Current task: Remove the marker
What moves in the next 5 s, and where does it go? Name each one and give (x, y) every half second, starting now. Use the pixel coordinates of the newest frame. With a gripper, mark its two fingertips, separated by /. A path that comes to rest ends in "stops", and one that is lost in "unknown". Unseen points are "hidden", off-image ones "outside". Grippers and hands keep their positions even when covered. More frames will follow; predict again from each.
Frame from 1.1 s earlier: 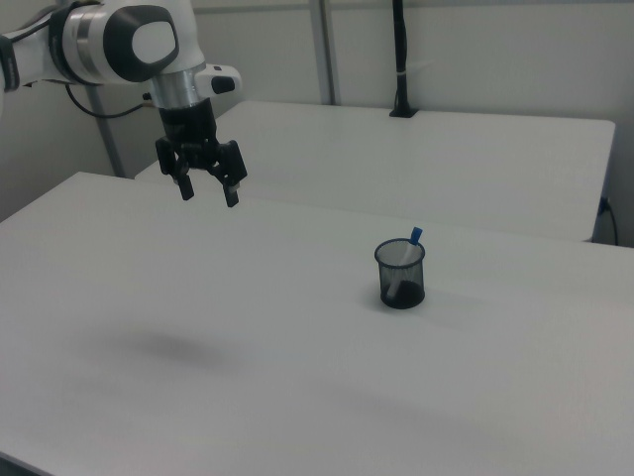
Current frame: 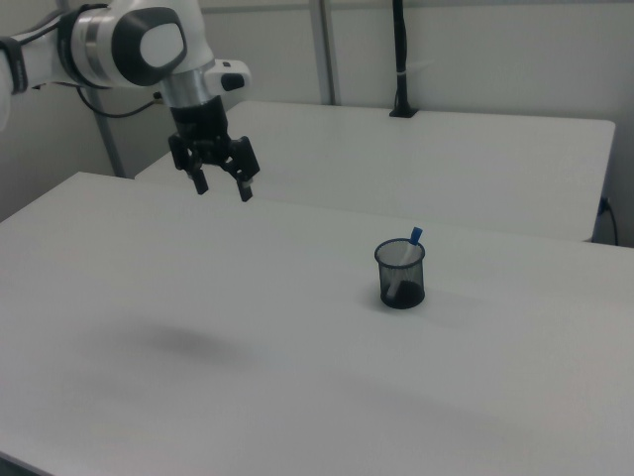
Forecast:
white marker with blue cap: (403, 264) (403, 264) (403, 264) (403, 264) (403, 264) (405, 251) (407, 233) (410, 216) (386, 228) (355, 248) (325, 268)
gripper: (247, 199)/(207, 193) (321, 202)/(281, 193) (392, 214)/(352, 203) (423, 230)/(387, 214) (434, 243)/(403, 229) (427, 239)/(419, 235) (430, 230)/(422, 227) (431, 185)/(423, 183) (397, 189)/(389, 187) (351, 209)/(343, 207) (341, 243)/(333, 242)

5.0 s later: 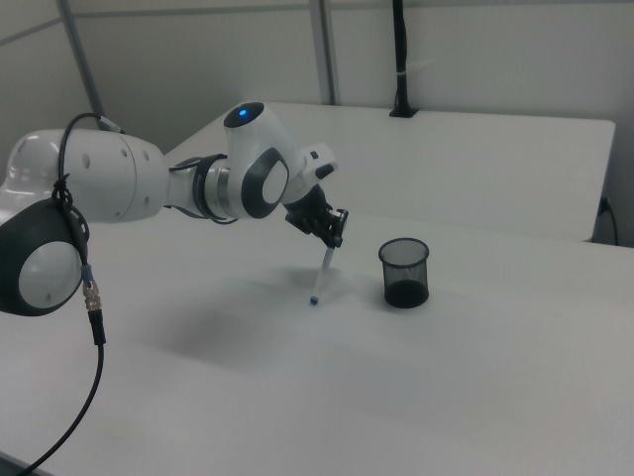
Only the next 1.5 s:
white marker with blue cap: (324, 269) (326, 274) (327, 279) (329, 284)
gripper: (341, 243)/(332, 243) (326, 228)/(296, 225) (255, 202)/(219, 200) (201, 188)/(163, 183)

